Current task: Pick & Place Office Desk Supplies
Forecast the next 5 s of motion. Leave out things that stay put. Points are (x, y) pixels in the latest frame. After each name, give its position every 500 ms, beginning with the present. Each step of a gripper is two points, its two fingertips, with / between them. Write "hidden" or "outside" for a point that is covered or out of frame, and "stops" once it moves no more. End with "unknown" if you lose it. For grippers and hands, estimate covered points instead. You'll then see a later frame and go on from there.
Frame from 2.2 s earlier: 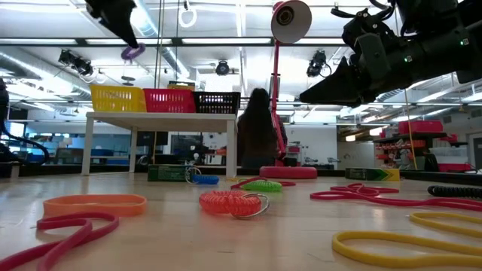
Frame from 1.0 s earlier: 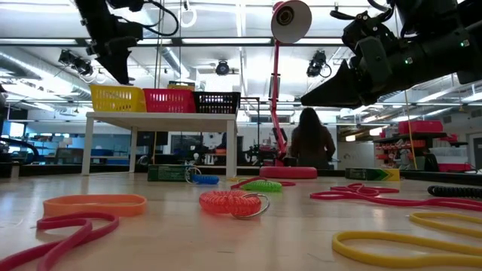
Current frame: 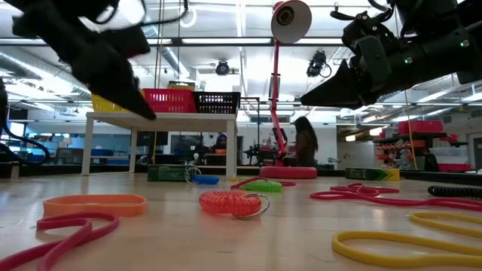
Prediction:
Crayola crayon box: (169, 173) (169, 173) (170, 175) (168, 177) (168, 177) (168, 177) (170, 177) (173, 177) (175, 178) (179, 178) (185, 179)
blue coil keychain: (203, 178) (203, 178) (213, 179) (231, 180) (231, 180) (231, 180) (233, 180) (237, 180) (241, 181) (247, 181) (252, 181)
green coil keychain: (261, 185) (261, 185) (261, 185) (261, 185) (261, 185) (261, 185) (261, 185) (261, 185) (261, 185) (266, 186) (275, 187)
robot's left gripper: (155, 118)/(153, 118) (179, 157)/(179, 159) (176, 166)/(176, 166) (185, 138)/(183, 138) (146, 146)/(140, 151) (170, 147)/(178, 133) (174, 150)/(190, 125) (155, 159)/(179, 142) (175, 160)/(202, 146) (167, 176)/(190, 168) (181, 164)/(206, 151)
robot's right gripper: (301, 100)/(302, 101) (301, 101)/(302, 101) (302, 101)/(302, 102) (302, 102)/(302, 102) (293, 104)/(294, 105) (290, 106)/(291, 107) stops

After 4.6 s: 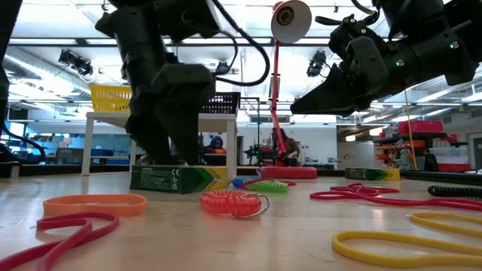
Crayola crayon box: (179, 178) (186, 179) (181, 180) (165, 179) (164, 178) (173, 178) (183, 178) (185, 178) (185, 178) (186, 178) (187, 167)
blue coil keychain: (248, 181) (252, 181) (255, 181) (255, 181) (254, 181) (254, 181) (253, 181) (263, 181) (275, 181) (288, 180) (289, 180)
green coil keychain: (267, 186) (277, 187) (283, 187) stops
red rubber band: (268, 183) (273, 183) (276, 183) (276, 183) (276, 183) (277, 183) (277, 183) (280, 183) (283, 182) (286, 182) (287, 182)
robot's left gripper: (170, 173)/(193, 164) (181, 165)/(207, 153) (188, 169)/(209, 159) (157, 146)/(147, 151) (96, 169)/(73, 189) (140, 175)/(128, 189) (144, 178)/(137, 185) stops
robot's right gripper: (291, 109)/(292, 109) (291, 109)/(292, 109) (291, 109)/(292, 110) (282, 108)/(282, 109) (237, 143)/(238, 144) (224, 153)/(231, 159) (225, 172)/(232, 178) (250, 184)/(257, 188) (247, 165)/(253, 171) (233, 176)/(240, 183) (232, 179)/(233, 179)

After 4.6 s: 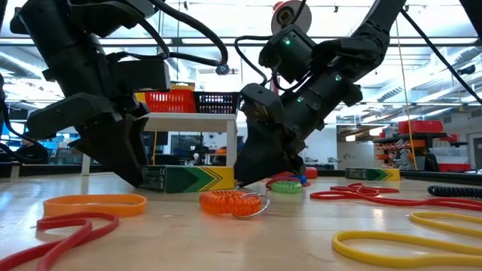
Crayola crayon box: (186, 178) (188, 165) (189, 151) (180, 144) (178, 141) (179, 140) (182, 145) (180, 145) (170, 138) (174, 144) (178, 149)
robot's left gripper: (147, 176)/(140, 184) (142, 179)/(135, 184) (150, 101)/(149, 101) (139, 100)/(139, 100) (138, 100)/(137, 100) (139, 99)/(138, 100) (139, 99)/(138, 99) (139, 99)/(138, 99) (139, 99)/(138, 99) (139, 99)/(138, 99) (148, 100)/(147, 100)
robot's right gripper: (232, 176)/(239, 184) (232, 178)/(233, 179) (225, 136)/(225, 136) (209, 106)/(209, 106) (193, 93)/(193, 93) (204, 113)/(204, 113) (205, 105)/(205, 105) (202, 110)/(202, 110) (200, 104)/(200, 104) (201, 111)/(203, 115) (204, 108)/(211, 117)

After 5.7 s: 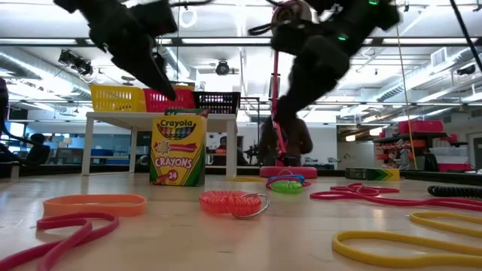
Crayola crayon box: (178, 149) (178, 149) (178, 149) (178, 102) (172, 42) (174, 69) (180, 85) (183, 88) (185, 95) stops
robot's left gripper: (176, 98)/(168, 92) (195, 118)/(182, 119) (190, 130)/(179, 132) (184, 88)/(178, 86) (175, 31)/(172, 29) (177, 60)/(176, 59) (183, 76)/(182, 76) (186, 79)/(185, 78) (187, 90)/(186, 90) (186, 89)/(184, 89) (184, 89)/(181, 90)
robot's right gripper: (277, 120)/(277, 120) (286, 119)/(285, 119) (284, 114)/(284, 114) (291, 118)/(291, 119) (291, 117)/(290, 117) (290, 115)/(289, 116) (289, 114)/(288, 115) (287, 111)/(286, 111) (286, 110)/(286, 110) stops

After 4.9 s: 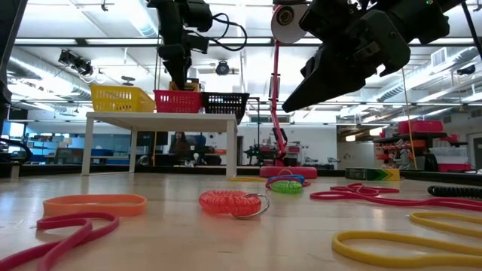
robot's left gripper: (184, 90)/(182, 90) (183, 74)/(179, 77) (184, 80)/(183, 80) (183, 107)/(183, 107) (184, 112)/(184, 112) (187, 112)/(187, 112) (187, 111)/(187, 111) (187, 100)/(187, 100) (202, 52)/(202, 52) (202, 49)/(202, 49) (184, 53)/(184, 53)
robot's right gripper: (285, 108)/(285, 108) (285, 107)/(284, 108) (284, 106)/(283, 106) (282, 103)/(281, 103) (282, 102)/(281, 103) (282, 102)/(281, 102) (282, 102)/(281, 102) (281, 102)/(281, 102) (274, 97)/(274, 97) (267, 102)/(268, 102) (255, 111)/(255, 111)

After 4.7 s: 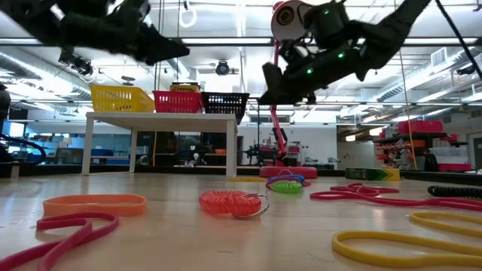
orange rubber band: (95, 205) (95, 205) (95, 205) (95, 205) (95, 205) (95, 205) (95, 205) (94, 205) (101, 196) (131, 131) (155, 27)
robot's left gripper: (189, 51)/(189, 51) (184, 47)/(184, 47) (184, 47)/(184, 47) (184, 50)/(184, 50) (184, 51)/(184, 51) (150, 90)/(146, 87) (124, 123)/(108, 122) (91, 190)/(42, 199) (44, 214)/(42, 215) (114, 97)/(114, 97) (158, 11)/(158, 11)
robot's right gripper: (259, 103)/(259, 103) (248, 108)/(248, 108) (243, 106)/(244, 107) (244, 104)/(244, 104) (265, 109)/(265, 109) (282, 94)/(282, 94) (285, 92)/(285, 92) (285, 93)/(285, 93) stops

